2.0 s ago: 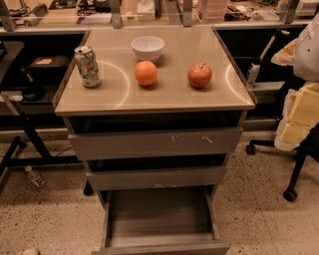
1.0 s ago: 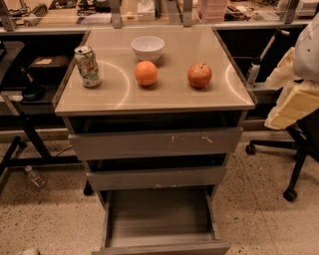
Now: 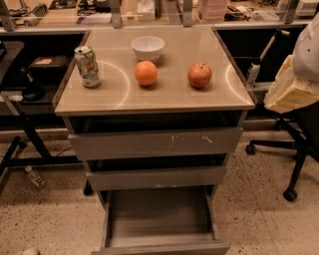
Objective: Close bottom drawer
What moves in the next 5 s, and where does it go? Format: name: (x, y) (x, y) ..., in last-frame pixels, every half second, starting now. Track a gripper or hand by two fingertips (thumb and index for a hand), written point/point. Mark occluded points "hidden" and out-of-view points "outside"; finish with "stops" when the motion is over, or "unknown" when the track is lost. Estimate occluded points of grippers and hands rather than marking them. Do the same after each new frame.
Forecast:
robot gripper with yellow fingers: (265, 102)/(267, 107) (255, 132)/(257, 137) (234, 170)/(235, 175) (234, 182)/(236, 187) (233, 183)/(235, 188) (223, 209)/(225, 214) (216, 227)/(218, 232) (213, 232)/(215, 236) (206, 245)/(208, 250) (203, 249)/(205, 252) (200, 252)/(201, 253)
human hand: outside (1, 173)/(6, 177) outside outside outside (2, 160)/(11, 164) outside outside (0, 164)/(2, 168) (0, 169)/(2, 174) (0, 174)/(2, 179)

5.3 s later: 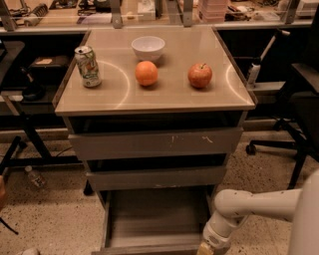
gray wooden drawer: (160, 220) (160, 220) (160, 220) (160, 220) (160, 220) (160, 219) (160, 219) (159, 214) (159, 207) stops
robot gripper with yellow fingers: (197, 253)/(199, 253) (194, 253)/(196, 253) (191, 253)/(193, 253) (189, 253)/(191, 253) (186, 253)/(188, 253) (185, 253)/(187, 253) (184, 253)/(187, 253) (182, 253)/(185, 253) (179, 253)/(182, 253) (182, 253)/(184, 253) (184, 253)/(186, 253)

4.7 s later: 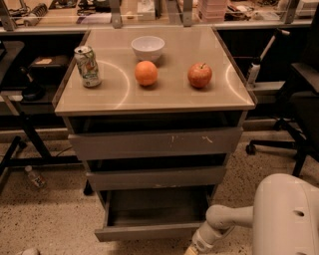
gray wooden drawer: (159, 207) (159, 207) (159, 207) (159, 207) (159, 207) (159, 207) (159, 207) (158, 205) (158, 197) (157, 192) (157, 190)
robot gripper with yellow fingers: (182, 253)/(185, 253) (185, 253)/(187, 253) (184, 251)/(186, 252) (182, 245)/(185, 247) (180, 239)/(183, 243) (179, 235)/(181, 239) (179, 235)/(181, 239) (178, 236)/(181, 240) (175, 242)/(178, 246) (174, 245)/(177, 248) (176, 241)/(178, 244)

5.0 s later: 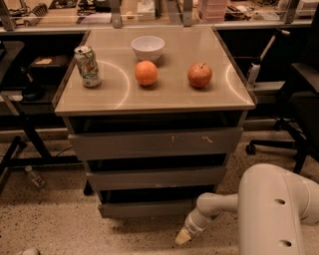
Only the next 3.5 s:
robot gripper with yellow fingers: (176, 241)/(178, 244) (179, 236)/(181, 240) (177, 229)/(180, 232) (176, 221)/(178, 224) (175, 216)/(177, 219) (174, 213)/(176, 216) (174, 213)/(176, 217) (171, 218)/(174, 221)
human hand: outside (0, 166)/(1, 171) (0, 146)/(3, 153) (0, 142)/(3, 149) outside outside outside outside

